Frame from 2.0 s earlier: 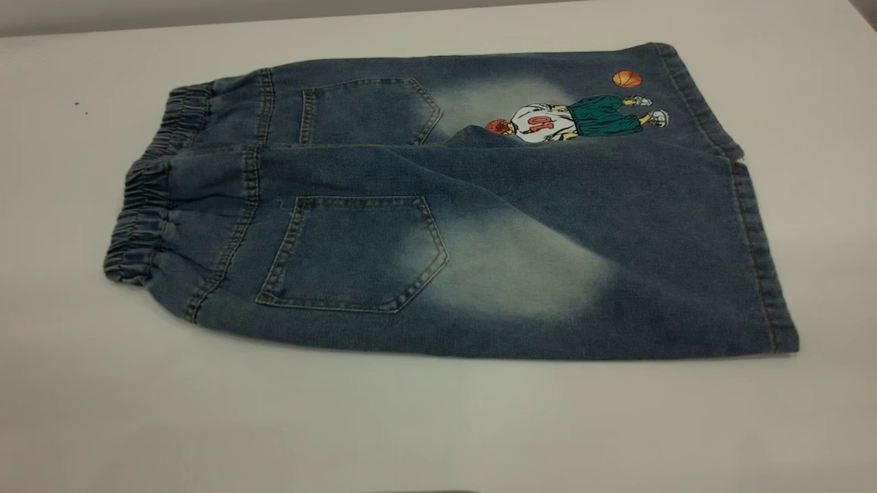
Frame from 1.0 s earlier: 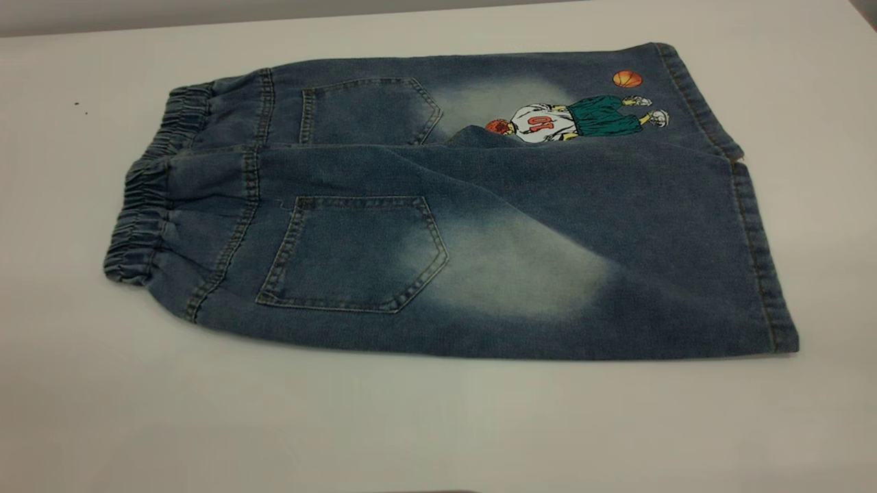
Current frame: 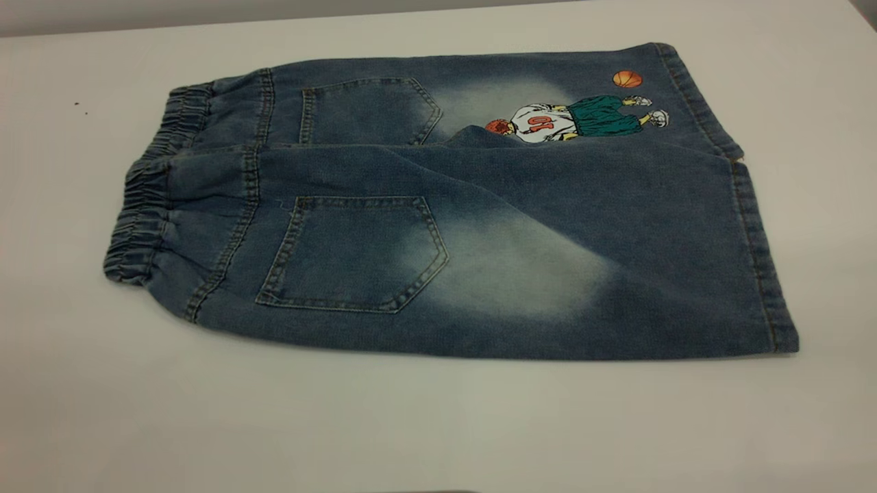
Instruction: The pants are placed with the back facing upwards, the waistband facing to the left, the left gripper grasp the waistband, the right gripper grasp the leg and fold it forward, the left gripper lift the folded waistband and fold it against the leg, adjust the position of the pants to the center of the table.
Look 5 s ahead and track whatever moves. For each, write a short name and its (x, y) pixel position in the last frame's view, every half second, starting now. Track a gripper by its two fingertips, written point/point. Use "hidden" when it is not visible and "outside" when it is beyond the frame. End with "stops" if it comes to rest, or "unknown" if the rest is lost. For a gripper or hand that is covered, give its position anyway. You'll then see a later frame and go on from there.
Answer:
robot's left gripper: outside outside outside outside (6, 194)/(74, 177) (67, 251)/(127, 236) (80, 258)/(138, 243) (108, 253)/(166, 241) (122, 282)/(172, 272) (164, 251)/(173, 249) (150, 205)/(160, 204)

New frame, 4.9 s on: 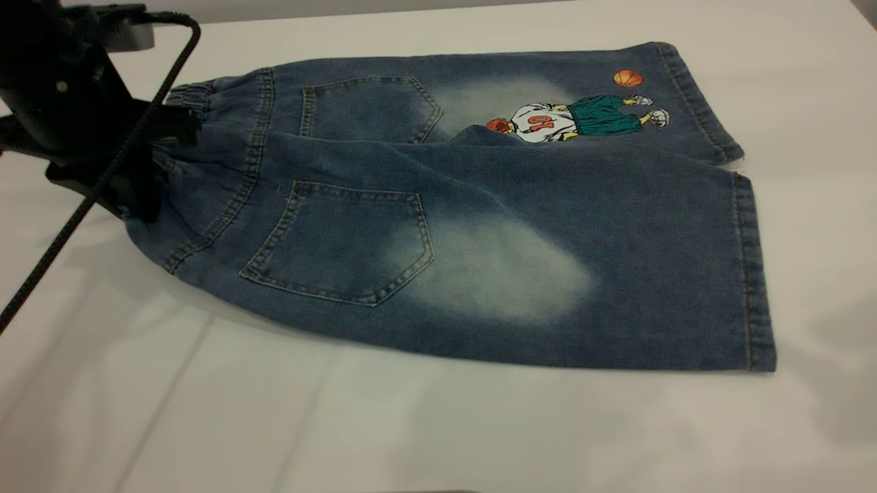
blue denim shorts: (459, 204) (458, 204) (458, 204) (458, 204) (457, 204) (456, 203) (455, 203) (448, 188) (435, 160) (445, 125) (434, 101)
robot's left gripper: (153, 208)/(162, 207) (150, 193)/(160, 192) (150, 193)/(160, 193) (151, 193)/(160, 192) (151, 193)/(160, 192) (151, 193)/(161, 192) (152, 193)/(162, 192) (167, 157)/(176, 156) (192, 137)/(201, 134) (206, 88)/(214, 82) (190, 27)/(196, 18)
robot's right gripper: outside (829, 180)/outside (756, 303)/(809, 271) (728, 352)/(779, 320) (716, 390)/(763, 359) (707, 388)/(747, 362) (724, 373)/(727, 371) (693, 239)/(695, 238) (667, 101)/(670, 99) (755, 65)/(758, 65) (731, 19)/(735, 18)

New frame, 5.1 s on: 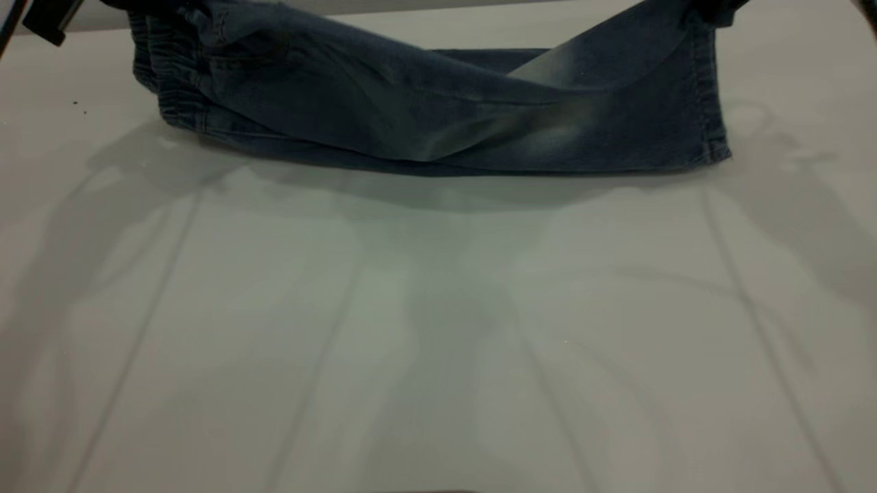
robot's left gripper: (187, 16)/(191, 8) (188, 34)/(190, 26) (173, 32)/(175, 24) (171, 36)/(175, 28) (168, 55)/(188, 19) outside outside (84, 50)/(132, 45) (129, 67)/(172, 56) (161, 92)/(197, 76) (187, 78)/(192, 76)
robot's right gripper: (719, 26)/(722, 25) (691, 19)/(694, 19) (682, 2)/(686, 1) (663, 3)/outside (658, 12)/(707, 7) (661, 12)/(710, 8) (597, 53)/(644, 43) (520, 18)/(569, 11) outside (456, 7)/outside (444, 86)/(485, 77)

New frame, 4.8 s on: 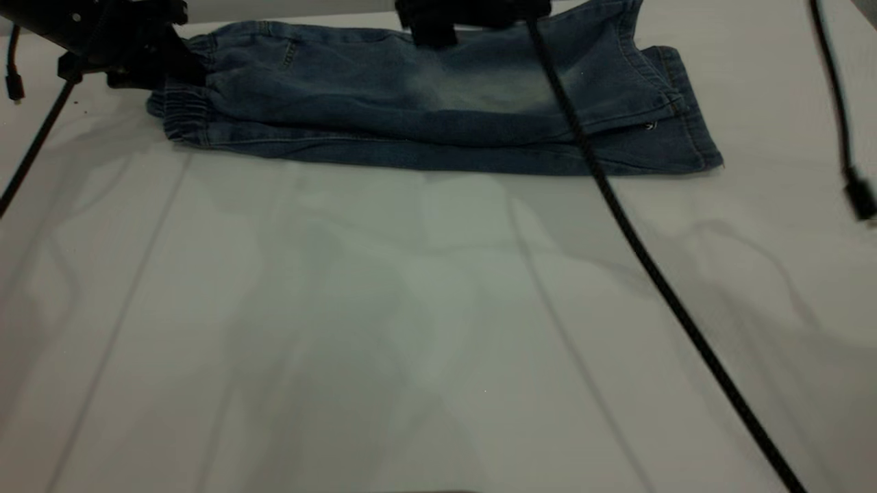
blue denim shorts: (433, 96) (427, 102) (420, 107) (433, 112) (459, 117) (486, 122) (511, 129) (521, 131) (521, 133) (507, 141) (442, 151)
robot's left gripper: (175, 88)/(189, 82) (202, 39)/(207, 36) outside outside outside outside (595, 13)/(616, 17) outside (509, 80)/(540, 108) (496, 130)/(527, 157) (415, 140)/(454, 166)
robot's right gripper: (441, 43)/(486, 34) (446, 113)/(485, 104) (393, 162)/(432, 149) (343, 22)/(388, 9) outside outside outside outside stops

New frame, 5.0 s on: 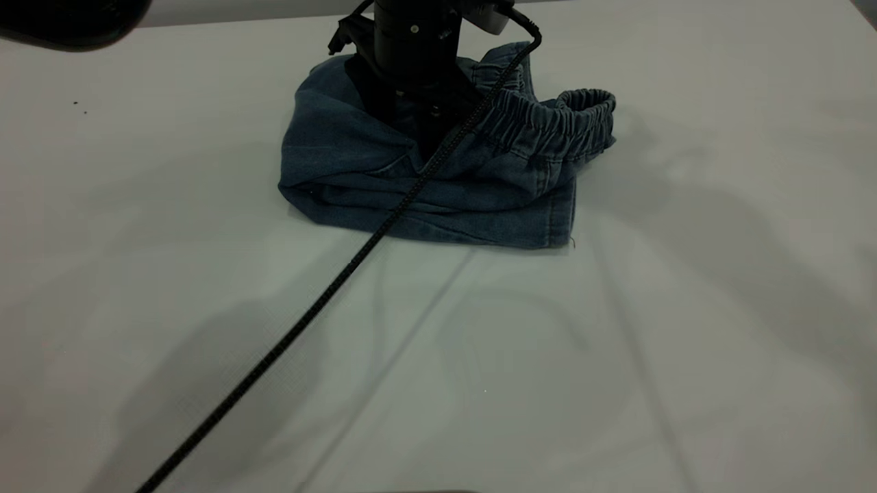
robot's left gripper: (415, 138)/(454, 163) (424, 65)/(467, 89) outside outside outside outside outside outside outside outside outside

